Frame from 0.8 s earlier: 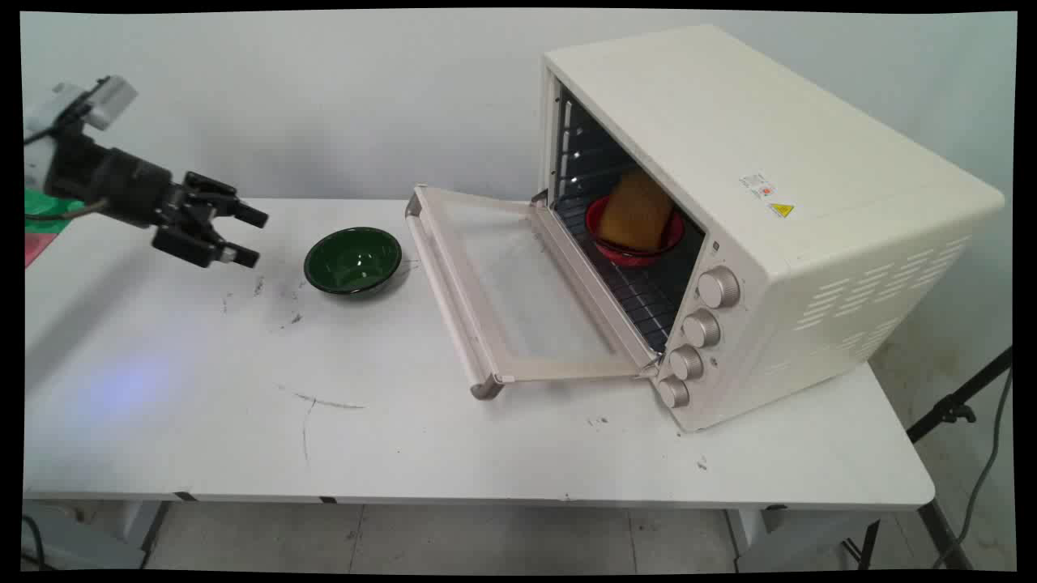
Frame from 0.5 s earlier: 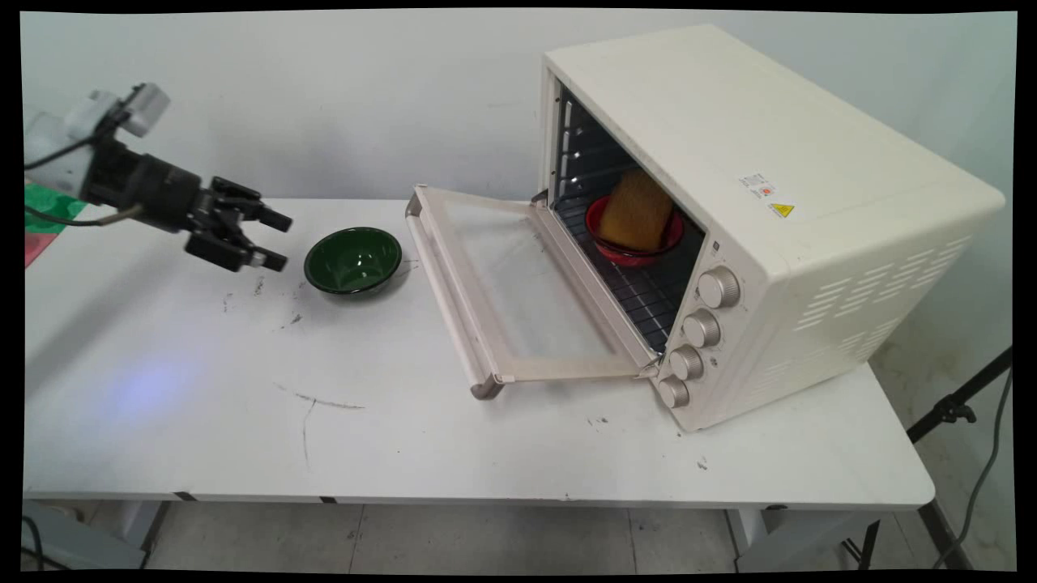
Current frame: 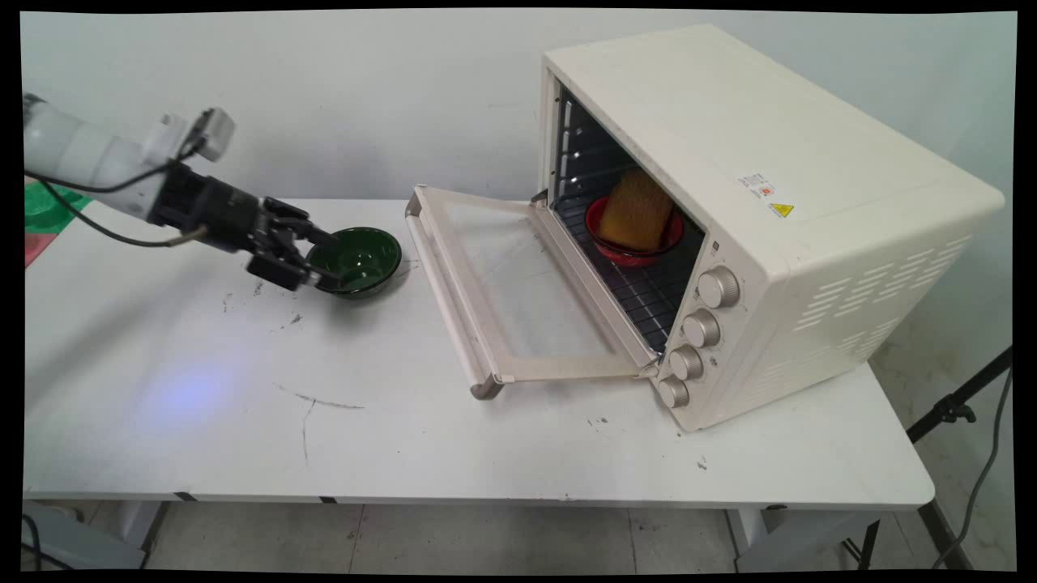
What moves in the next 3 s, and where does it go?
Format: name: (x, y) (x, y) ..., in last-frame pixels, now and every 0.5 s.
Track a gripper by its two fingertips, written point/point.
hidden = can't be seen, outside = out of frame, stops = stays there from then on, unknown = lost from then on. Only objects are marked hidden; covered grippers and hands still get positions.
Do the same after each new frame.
glass oven door: (520, 287) (520, 287) (520, 287) (520, 287) (521, 285) (523, 280) (530, 267)
robot gripper: (337, 245)/(337, 283) (384, 273)/(386, 294) (407, 285)/(409, 301) (428, 296)/(431, 308) (446, 296)/(448, 307) (462, 290)/(463, 300) (476, 270)/(475, 279)

